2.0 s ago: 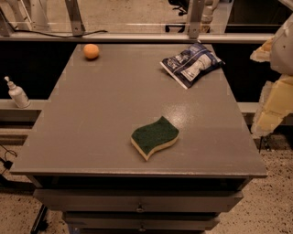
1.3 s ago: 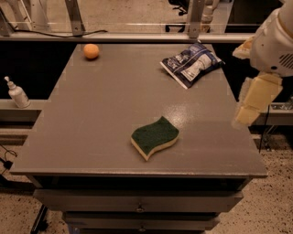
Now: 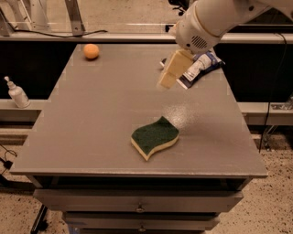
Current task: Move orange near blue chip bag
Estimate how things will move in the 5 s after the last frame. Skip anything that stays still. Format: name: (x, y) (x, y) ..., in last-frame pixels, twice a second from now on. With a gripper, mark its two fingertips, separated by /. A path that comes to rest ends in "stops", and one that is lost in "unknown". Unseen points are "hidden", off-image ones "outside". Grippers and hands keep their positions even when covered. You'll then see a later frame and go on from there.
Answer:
orange: (91, 51) (91, 51) (91, 51) (91, 51) (91, 51) (91, 51) (91, 51) (92, 51) (93, 49) (98, 48) (105, 51)
robot gripper: (160, 89)/(170, 32) (144, 83)/(159, 33) (121, 73)/(140, 33) (101, 65)/(122, 33) (89, 62)/(108, 35) (84, 66)/(103, 39) (80, 64)/(98, 39) (82, 58)/(90, 46) (86, 55)/(90, 46) (90, 54)/(95, 44) (98, 58)/(103, 48)

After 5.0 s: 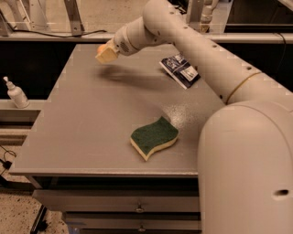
orange: (105, 51) (122, 62) (139, 68) (152, 71) (157, 71) (160, 71) stops
blue chip bag: (192, 65) (192, 65) (192, 65) (192, 65) (192, 65) (193, 65) (195, 64) (200, 63) stops
robot gripper: (98, 58)/(103, 48) (114, 70)/(119, 58) (131, 76)/(136, 64) (145, 80)/(150, 67) (149, 80)/(155, 67) (152, 80)/(157, 67) (152, 80)/(158, 66) (152, 85)/(167, 54) (154, 84)/(170, 46) (157, 80)/(171, 39) (168, 79)/(182, 37)

